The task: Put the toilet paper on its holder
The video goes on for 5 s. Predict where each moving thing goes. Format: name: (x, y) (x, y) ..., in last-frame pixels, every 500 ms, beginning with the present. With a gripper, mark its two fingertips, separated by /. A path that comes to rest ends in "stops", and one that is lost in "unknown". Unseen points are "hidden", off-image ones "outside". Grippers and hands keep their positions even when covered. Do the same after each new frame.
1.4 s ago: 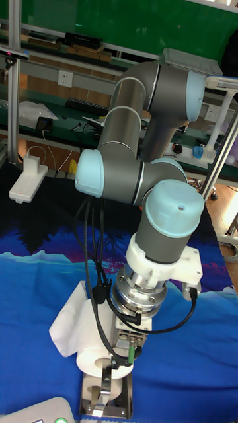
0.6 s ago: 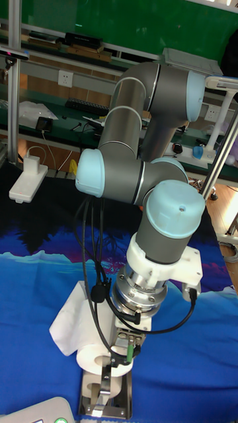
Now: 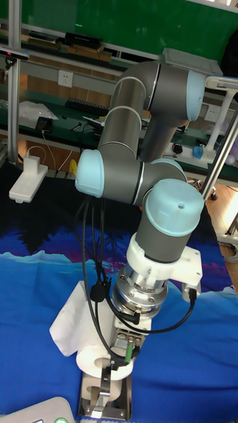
white toilet paper roll: (105, 337) (104, 343) (103, 350) (103, 357) (104, 354) (106, 351) (107, 353) (108, 355) (107, 355) (106, 356) (104, 360)
metal toilet paper holder: (106, 381) (105, 382) (105, 383) (105, 384) (106, 384) (107, 385) (108, 387) (108, 389) (108, 390) (107, 391) (106, 392)
robot gripper: (113, 369)/(119, 316) (112, 376)/(117, 322) (112, 383)/(116, 328) (111, 390)/(115, 335) (113, 387)/(116, 332) (115, 383)/(118, 329) (116, 386)/(118, 331) (117, 388)/(118, 333) (115, 388)/(117, 333) (114, 387)/(115, 333) (113, 391)/(114, 336)

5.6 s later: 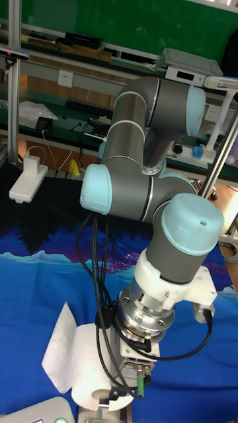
white toilet paper roll: (103, 367) (101, 366) (99, 366) (99, 366) (99, 367) (98, 367) (98, 366) (98, 363) (100, 356) (99, 357) (97, 359)
robot gripper: (112, 399)/(113, 342) (110, 398)/(111, 342) (108, 398)/(109, 342) (108, 398)/(108, 342) (107, 399)/(108, 342) (106, 398)/(107, 342) (105, 397)/(106, 341) (105, 394)/(106, 339) (107, 385)/(109, 331) (106, 387)/(108, 332) (104, 388)/(107, 334)

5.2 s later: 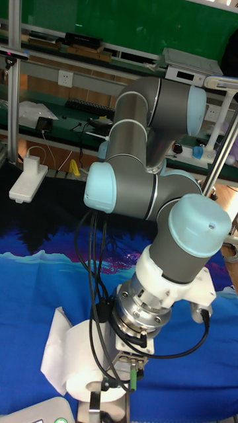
white toilet paper roll: (97, 360) (87, 357) (86, 354) (88, 352) (89, 351) (90, 355) (88, 361) (89, 360) (95, 365) (101, 372) (100, 378)
metal toilet paper holder: (103, 395) (98, 393) (98, 392) (100, 391) (101, 392) (102, 395) (100, 396) (101, 396) (103, 398) (104, 400) (103, 401)
robot gripper: (103, 389)/(106, 335) (89, 385)/(95, 331) (88, 382)/(95, 329) (91, 380)/(97, 327) (93, 380)/(99, 326) (94, 384)/(100, 330) (92, 389)/(100, 334) (93, 390)/(102, 334) (102, 398)/(108, 340) (109, 408)/(114, 349) (107, 415)/(113, 353)

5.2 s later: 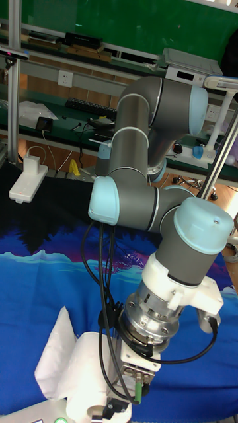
white toilet paper roll: (100, 380) (102, 381) (104, 381) (111, 382) (119, 384) (123, 384) (128, 383) (132, 383) stops
metal toilet paper holder: (103, 401) (105, 401) (106, 401) (112, 402) (119, 402) (122, 402) (125, 401) (128, 401) stops
robot gripper: (106, 417)/(112, 355) (108, 418)/(114, 355) (110, 419)/(116, 356) (121, 421)/(125, 358) (134, 422)/(135, 360) (140, 422)/(139, 357) (146, 422)/(143, 354) (152, 422)/(147, 350) (182, 414)/(177, 345) (212, 405)/(208, 339) (219, 392)/(217, 330)

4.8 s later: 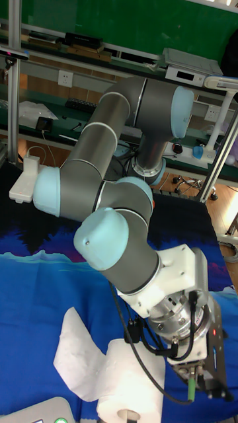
robot gripper: (229, 400)/(226, 335) (203, 380)/(205, 323) (176, 360)/(184, 310) (158, 342)/(172, 298) (136, 317)/(159, 283) (113, 306)/(144, 282) (88, 314)/(124, 301) (64, 322)/(105, 320) (77, 314)/(118, 316) (89, 307)/(131, 313) (96, 307)/(137, 312)

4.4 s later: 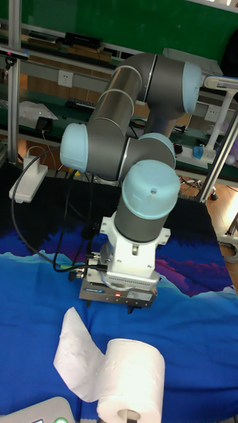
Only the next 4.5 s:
robot gripper: (88, 307)/(129, 313) (94, 307)/(136, 312) (101, 307)/(142, 312) (106, 307)/(147, 311) (109, 309)/(150, 312) (109, 311)/(151, 314) (102, 316)/(143, 320) (95, 320)/(136, 325) (93, 316)/(133, 323) (94, 309)/(134, 316)

